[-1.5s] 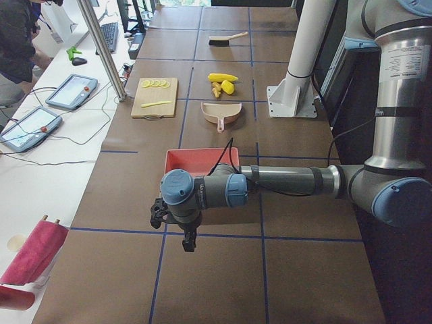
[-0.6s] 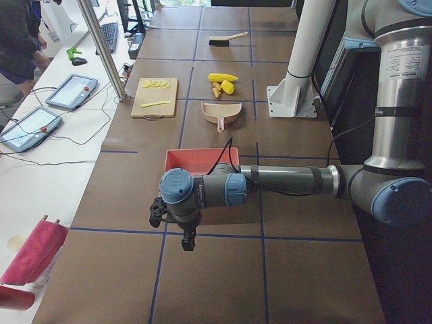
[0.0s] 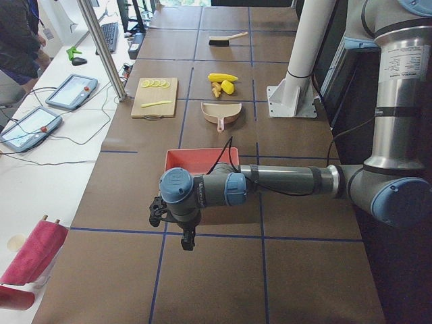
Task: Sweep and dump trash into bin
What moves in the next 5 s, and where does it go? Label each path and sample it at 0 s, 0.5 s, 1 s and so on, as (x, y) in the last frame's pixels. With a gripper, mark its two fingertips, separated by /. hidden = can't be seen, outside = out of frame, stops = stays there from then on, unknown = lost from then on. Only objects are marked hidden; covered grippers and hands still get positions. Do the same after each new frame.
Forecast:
robot's left gripper: (192, 244)/(196, 219) (186, 241)/(192, 216) (173, 221)/(184, 200) (170, 183)/(184, 167) (173, 152)/(189, 140) (185, 132)/(202, 123) (200, 120)/(217, 113) (211, 109)/(228, 105) (213, 107)/(231, 105) (213, 109)/(230, 107) (212, 110)/(229, 109)
robot's right gripper: (221, 3)/outside (221, 3)/outside (221, 3)/outside (221, 3)/outside (221, 4)/outside (221, 4)/outside (221, 4)/outside (219, 3)/outside (217, 3)/outside (219, 14)/(222, 9) (226, 19)/(229, 15)

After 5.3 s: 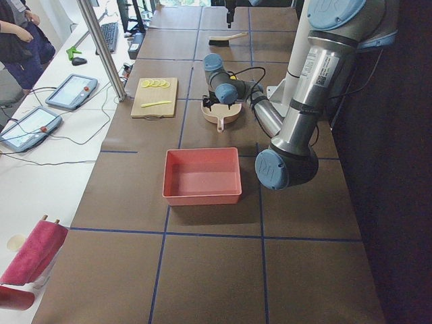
wooden hand brush with black bristles: (224, 40) (224, 40) (224, 40) (224, 40) (224, 40) (223, 39) (223, 37) (222, 36) (220, 36) (218, 35) (216, 35)
robot's left gripper: (212, 110)/(229, 109) (212, 110)/(229, 108) (212, 110)/(229, 108) (212, 110)/(229, 108) (212, 110)/(229, 108) (212, 110)/(229, 108) (212, 110)/(229, 108) (213, 114)/(230, 113) (208, 120)/(225, 119) (208, 123)/(225, 122) (212, 125)/(229, 124)
robot's right gripper: (231, 27)/(233, 22) (234, 38)/(236, 32) (236, 42)/(238, 36) (239, 40)/(241, 34) (241, 41)/(242, 37) (241, 42)/(242, 38) (242, 41)/(242, 39) (240, 39)/(240, 37) (237, 38)/(237, 36) stops

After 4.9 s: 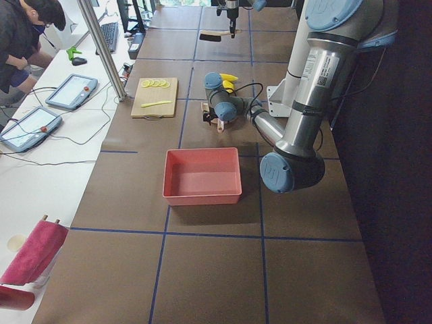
wooden hand brush with black bristles: (216, 35) (215, 35) (215, 36) (214, 36) (217, 44) (220, 52) (223, 59) (225, 65) (226, 72) (227, 79) (227, 83)
yellow corn cob: (223, 78) (223, 78) (223, 78) (223, 78) (223, 78) (223, 78) (223, 78) (223, 78) (223, 81) (224, 84) (224, 89)
robot's left gripper: (212, 124)/(228, 123) (216, 128)/(232, 126) (220, 130)/(231, 129) (222, 128)/(228, 128) (224, 125)/(230, 124) (223, 120)/(229, 119) stops
robot's right gripper: (234, 38)/(235, 37) (233, 39)/(234, 37) (233, 39)/(233, 38) (233, 40)/(233, 38) (232, 46)/(232, 44) (239, 54)/(238, 52) (243, 59)/(243, 57) (244, 65)/(244, 62) (246, 71)/(245, 69) (248, 79)/(248, 76) (251, 85)/(250, 82)

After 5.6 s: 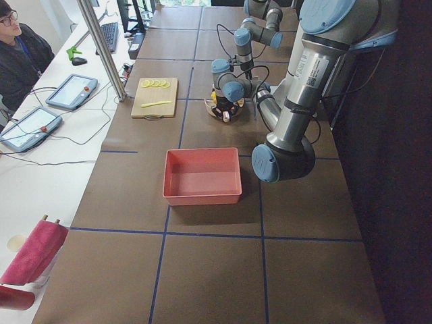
wooden hand brush with black bristles: (228, 88) (229, 92) (228, 93) (227, 91) (225, 89) (223, 83) (221, 77) (216, 67) (212, 60) (210, 58) (207, 52)
beige dustpan: (224, 108) (224, 108) (224, 108) (225, 108) (225, 107) (226, 107) (227, 107) (228, 104) (229, 101) (228, 97) (219, 93)
robot's left gripper: (224, 121)/(230, 121) (224, 121)/(230, 120) (225, 121)/(230, 120) (225, 121)/(230, 120) (224, 119)/(230, 119) (225, 122)/(231, 122) (228, 122)/(233, 121) (230, 118)/(235, 117) (230, 116)/(235, 115) (228, 115)/(234, 114) (222, 112)/(227, 111)
robot's right gripper: (253, 88)/(252, 85) (251, 96)/(251, 94) (250, 99)/(249, 96) (248, 96)/(248, 93) (246, 91)/(246, 88) (245, 87)/(245, 84) (243, 78)/(243, 75) (236, 66)/(236, 64) (233, 63)/(234, 61) (233, 62)/(233, 60) (231, 57)/(231, 55)

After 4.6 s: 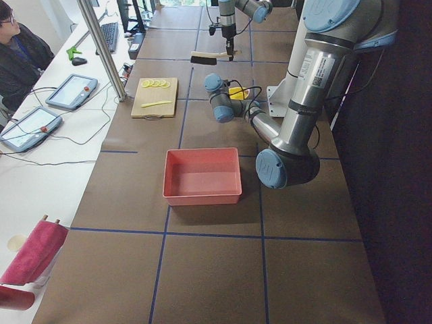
wooden hand brush with black bristles: (210, 57) (206, 50) (202, 44) (200, 42) (199, 36) (200, 30) (203, 25) (211, 24) (218, 26) (222, 28) (222, 28)
beige dustpan: (228, 97) (216, 92) (205, 90) (199, 93) (193, 103) (188, 118) (184, 134) (183, 151) (183, 165) (185, 173) (188, 177)
yellow corn cob: (228, 92) (217, 87) (206, 85) (200, 87) (193, 96) (187, 109) (183, 124) (182, 142) (183, 155) (184, 163) (185, 169)
tan ginger root: hidden hidden (198, 92) (192, 94) (189, 105) (187, 121) (185, 138) (183, 158) (184, 171) (187, 175) (190, 175)
small yellow toy vegetable: (237, 95) (226, 91) (217, 88) (212, 89) (206, 99) (201, 114) (198, 129) (199, 145) (198, 160) (199, 167) (202, 167)
robot's left gripper: (228, 114)/(233, 113) (218, 111)/(224, 110) (205, 109)/(211, 108) (201, 112)/(207, 110) (203, 124)/(210, 122) (203, 136)/(210, 132) (202, 156)/(210, 153) (200, 177)/(208, 173) (202, 190)/(209, 186) (206, 199)/(214, 196) (208, 204)/(216, 202)
robot's right gripper: (232, 61)/(233, 59) (229, 55)/(230, 53) (224, 50)/(225, 49) (221, 48)/(222, 46) (218, 46)/(219, 44) (215, 38)/(216, 36) (224, 30)/(224, 28) (231, 28)/(231, 26) (238, 28)/(238, 25) (242, 29)/(242, 27) (242, 29)/(243, 27)

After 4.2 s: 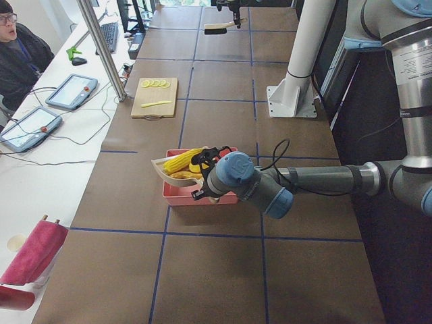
beige dustpan: (184, 170) (186, 174) (189, 179) (191, 183) (194, 180) (196, 176) (194, 158) (190, 133) (197, 121) (203, 110) (209, 101)
yellow corn cob: (183, 160) (184, 166) (186, 171) (187, 177) (188, 178) stops
tan ginger root: (184, 175) (188, 175) (192, 175) (196, 175) hidden hidden hidden (207, 178) stops
small yellow toy vegetable: (197, 166) (200, 167) (203, 168) (206, 169) (215, 173) (225, 179) stops
robot's left gripper: (202, 194)/(210, 190) (208, 201)/(216, 198) (207, 206)/(215, 203) (211, 195)/(219, 194) (218, 190)/(227, 189) (216, 188)/(225, 187) (210, 160)/(219, 159) (207, 137)/(216, 136) (211, 119)/(219, 118) (218, 107)/(225, 106) (217, 105)/(224, 103)
robot's right gripper: (241, 28)/(241, 26) (242, 29)/(242, 27) (242, 29)/(243, 27) (242, 29)/(243, 27) (242, 29)/(242, 27) (242, 29)/(243, 27) (243, 29)/(243, 27) (242, 34)/(242, 31) (240, 37)/(241, 35) (239, 40)/(240, 38) (239, 41)/(240, 38)

